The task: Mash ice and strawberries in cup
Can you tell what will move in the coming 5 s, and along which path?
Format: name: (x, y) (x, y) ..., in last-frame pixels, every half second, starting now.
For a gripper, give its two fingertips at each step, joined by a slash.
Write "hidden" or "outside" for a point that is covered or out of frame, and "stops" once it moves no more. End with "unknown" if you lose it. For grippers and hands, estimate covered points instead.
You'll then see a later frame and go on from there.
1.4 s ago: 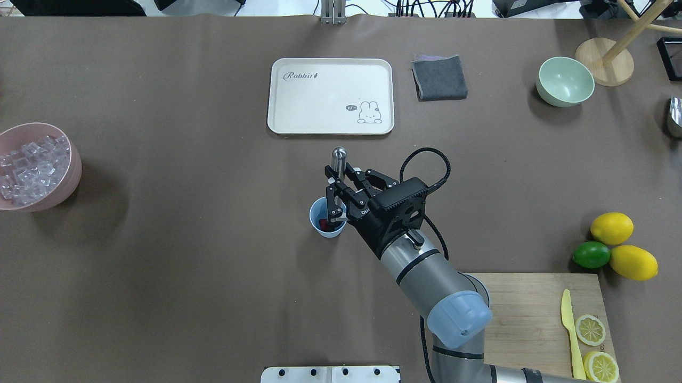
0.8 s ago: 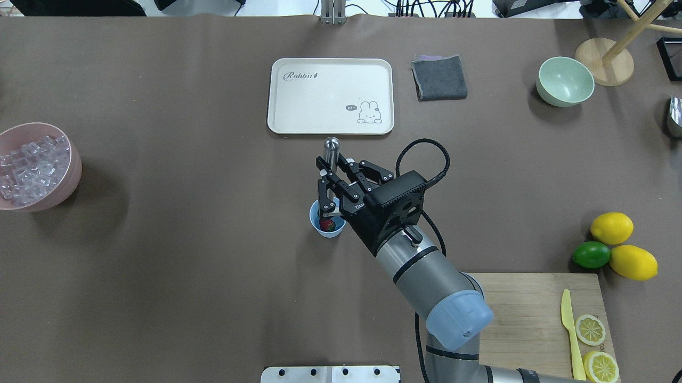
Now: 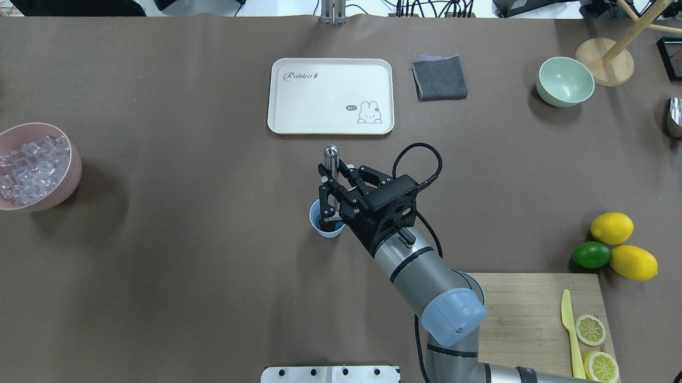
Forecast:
steel muddler with black tip: (329, 187) (329, 189) (328, 173) (362, 121) (441, 87) (508, 106) (538, 138) (549, 154) (554, 164) (558, 172) (558, 172)
robot's right gripper: (320, 166)/(333, 160) (320, 171)/(332, 165) (312, 153)/(325, 147) (337, 99)/(351, 93) (442, 42)/(455, 41) (494, 82)/(507, 82) (525, 121)/(536, 121) (539, 141)/(550, 139) (545, 151)/(556, 149) (541, 154)/(569, 151) (562, 133)/(599, 131)

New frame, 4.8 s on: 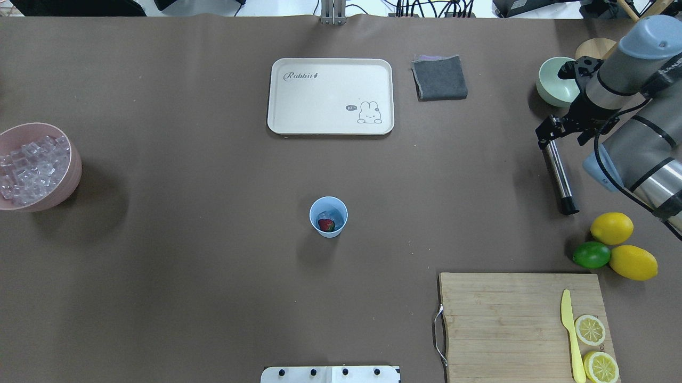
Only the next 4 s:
robot's right gripper: (542, 147)/(578, 143) (616, 117)/(655, 116) outside outside outside outside outside outside outside

